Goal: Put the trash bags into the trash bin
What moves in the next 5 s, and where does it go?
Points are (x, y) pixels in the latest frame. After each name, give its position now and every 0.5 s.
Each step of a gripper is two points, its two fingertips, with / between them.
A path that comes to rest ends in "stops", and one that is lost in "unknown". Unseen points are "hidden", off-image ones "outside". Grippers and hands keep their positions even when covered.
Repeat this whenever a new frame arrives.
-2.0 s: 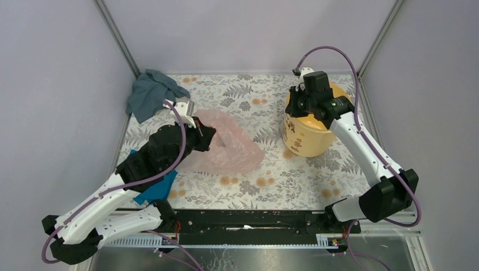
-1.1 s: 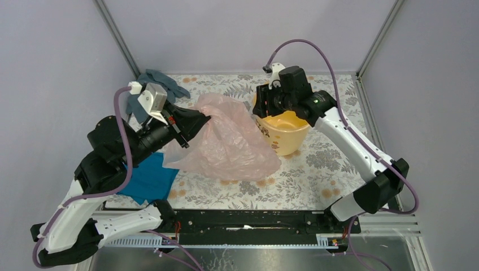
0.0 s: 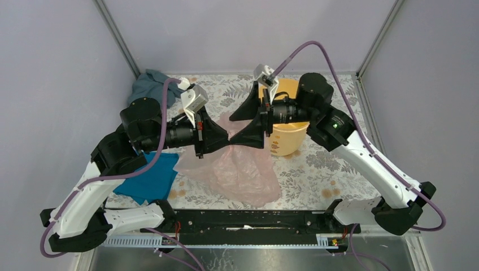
pink trash bag: (234, 163) (229, 183) (220, 174) (227, 161) (241, 63) (273, 80) (297, 87) (295, 90) (289, 96) (284, 103) (279, 109)
robot's left gripper: (237, 139)/(237, 139) (242, 139)/(242, 139) (248, 136)/(248, 136) (223, 111)/(238, 130) (139, 100)/(160, 101) (204, 96)/(229, 100) (238, 95)/(258, 99) (273, 93)/(285, 96) (277, 107)/(287, 109) (247, 90)/(268, 96) (237, 108)/(257, 112)
robot's right gripper: (229, 140)/(229, 118) (230, 161)/(226, 141) (227, 150)/(225, 144) (224, 124)/(224, 124) (261, 40)/(261, 40) (305, 75)/(305, 75) (333, 86)/(333, 86) (309, 86)/(309, 86) (303, 85)/(303, 85) (292, 100)/(292, 100) (281, 119)/(281, 119)

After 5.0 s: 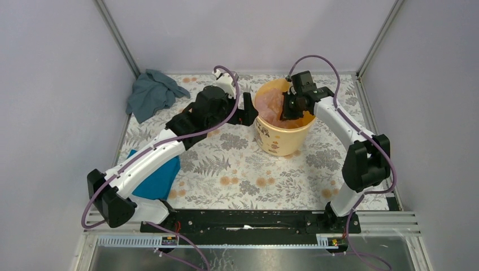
pink trash bag: (278, 109) (285, 109) (290, 104) (289, 105) (289, 105) (288, 106) (288, 104) (287, 103) (286, 102) stops
robot's left gripper: (237, 108)/(257, 112) (265, 104)/(273, 106) (260, 95)/(275, 101) (269, 100)/(282, 103) (281, 102)/(288, 102) (286, 98)/(286, 98) (264, 105)/(264, 105) (254, 108)/(254, 108) (252, 103)/(252, 103) (250, 101)/(250, 101) (236, 100)/(236, 100)
robot's right gripper: (281, 119)/(281, 119) (287, 106)/(287, 106) (283, 99)/(291, 100) (288, 102)/(304, 104) (294, 107)/(305, 108) (289, 100)/(302, 100) (314, 109)/(314, 109) (305, 112)/(327, 115) (293, 115)/(315, 111) (303, 99)/(307, 99) (329, 109)/(329, 109)

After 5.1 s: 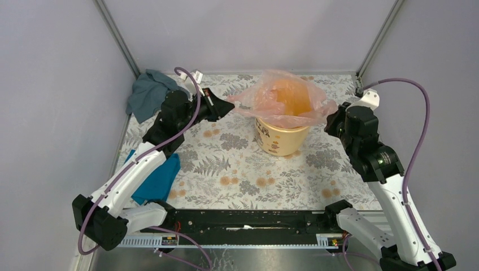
pink trash bag: (283, 100) (283, 108) (283, 108) (283, 108) (284, 109) (284, 110) (285, 109) (287, 105) (286, 103) stops
robot's left gripper: (234, 104)/(234, 104) (234, 127)/(234, 127) (236, 128)/(241, 127) (224, 115)/(240, 114) (230, 108)/(244, 105) (240, 103)/(246, 101) (245, 98)/(245, 98) (243, 97)/(243, 97) (239, 94)/(239, 94) (243, 91)/(243, 91) (242, 109)/(242, 109)
robot's right gripper: (329, 116)/(329, 116) (329, 133)/(331, 134) (316, 133)/(338, 140) (313, 108)/(339, 110) (310, 101)/(336, 98) (319, 93)/(335, 91) (325, 85)/(325, 85) (318, 87)/(318, 87) (315, 83)/(316, 83) (311, 89)/(311, 89) (310, 91)/(311, 91)

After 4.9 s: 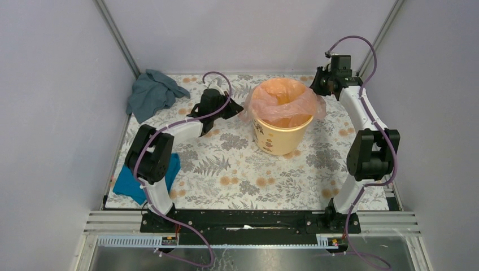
pink trash bag: (284, 103) (282, 104) (284, 104) (284, 105) (284, 106) (284, 108) (284, 108) (281, 115) stops
robot's left gripper: (242, 107)/(242, 107) (239, 108)/(240, 107) (221, 105)/(237, 98) (237, 126)/(245, 116) (250, 125)/(250, 125) (253, 140)/(253, 140) (251, 135)/(251, 135) (246, 147)/(246, 147) (254, 150)/(254, 150) (254, 154)/(254, 154) (256, 156)/(256, 156)
robot's right gripper: (309, 90)/(310, 91) (313, 96)/(326, 100) (323, 99)/(343, 110) (318, 113)/(331, 126) (320, 124)/(322, 126) (319, 127)/(319, 127) (323, 131)/(323, 131) (318, 142)/(318, 142) (303, 149)/(304, 150) (311, 140)/(324, 148) (285, 92)/(306, 92)

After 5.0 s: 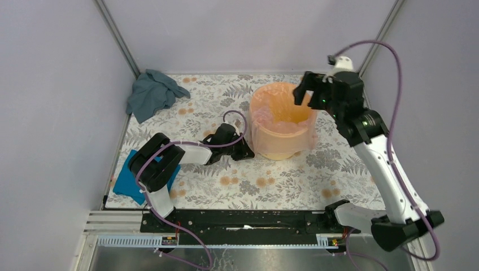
robot's left gripper: (256, 156)/(256, 156) (257, 157)/(257, 157) (254, 158)/(256, 157) (245, 154)/(256, 152) (227, 144)/(243, 142) (206, 122)/(225, 120) (213, 130)/(232, 129) (231, 133)/(247, 132) (246, 97)/(265, 95) (243, 113)/(257, 112) (238, 110)/(258, 110)
robot's right gripper: (294, 92)/(317, 94) (260, 125)/(268, 124) (276, 105)/(298, 104) (278, 114)/(299, 113) (269, 116)/(290, 114) (268, 132)/(283, 130) (267, 129)/(287, 127) (273, 123)/(286, 122) (272, 125)/(288, 124) (273, 120)/(292, 120) (270, 109)/(291, 109)

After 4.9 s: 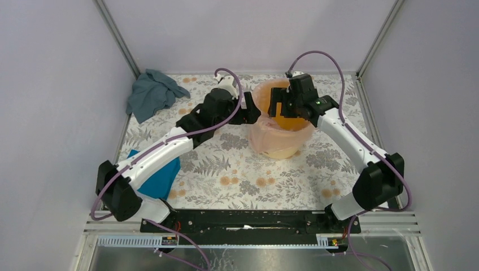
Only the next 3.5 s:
pink trash bag: (281, 117) (281, 117) (290, 116) (304, 115) (320, 113) (332, 112) (342, 112) (346, 112)
yellow trash bin: (282, 119) (282, 119) (291, 119) (305, 117) (319, 115) (332, 114) (341, 114) (345, 115)
robot's left gripper: (241, 112)/(260, 112) (217, 113)/(235, 109) (239, 130)/(248, 120) (279, 137)/(287, 127) (303, 145)/(313, 137) (280, 123)/(289, 114) (298, 131)/(307, 121) (265, 121)/(278, 113)
robot's right gripper: (269, 112)/(290, 112) (275, 100)/(296, 100) (294, 114)/(316, 112) (302, 127)/(324, 124) (310, 132)/(333, 129) stops

